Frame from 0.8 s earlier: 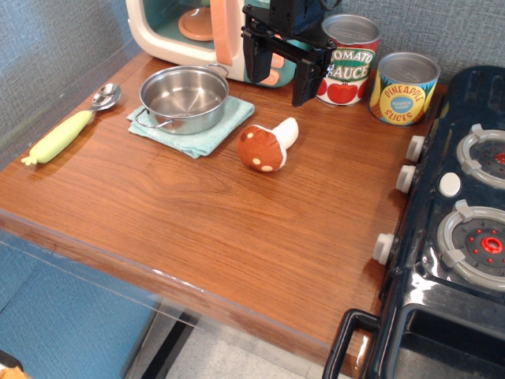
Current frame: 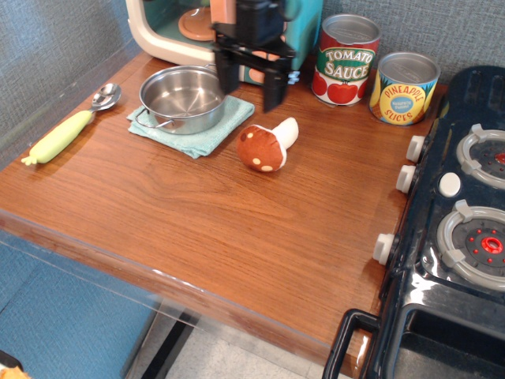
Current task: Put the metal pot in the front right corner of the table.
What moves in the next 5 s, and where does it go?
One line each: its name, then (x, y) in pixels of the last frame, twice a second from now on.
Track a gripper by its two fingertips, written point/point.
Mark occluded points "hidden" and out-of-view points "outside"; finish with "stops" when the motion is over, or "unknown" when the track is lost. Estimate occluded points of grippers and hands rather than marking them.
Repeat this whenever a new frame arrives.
small metal pot: (184, 99) (184, 99) (184, 99) (185, 99) (188, 98) (188, 97) (181, 98) (174, 99) (205, 111) (250, 167) (264, 198)
black robot gripper: (228, 92)/(271, 110) (221, 100)/(255, 117) (214, 107)/(238, 124) (207, 109)/(233, 126) (201, 109)/(235, 124) (196, 107)/(234, 121) (196, 103)/(222, 114) (196, 99)/(210, 106) (224, 97)/(236, 104) (268, 149)/(283, 159) (290, 200)/(305, 210)

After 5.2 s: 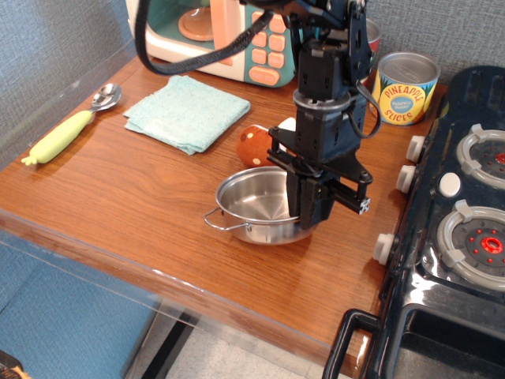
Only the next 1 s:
small metal pot: (267, 205) (281, 216) (281, 220)
black robot gripper: (296, 216)/(311, 227) (308, 213)/(337, 233) (300, 145)/(364, 190)

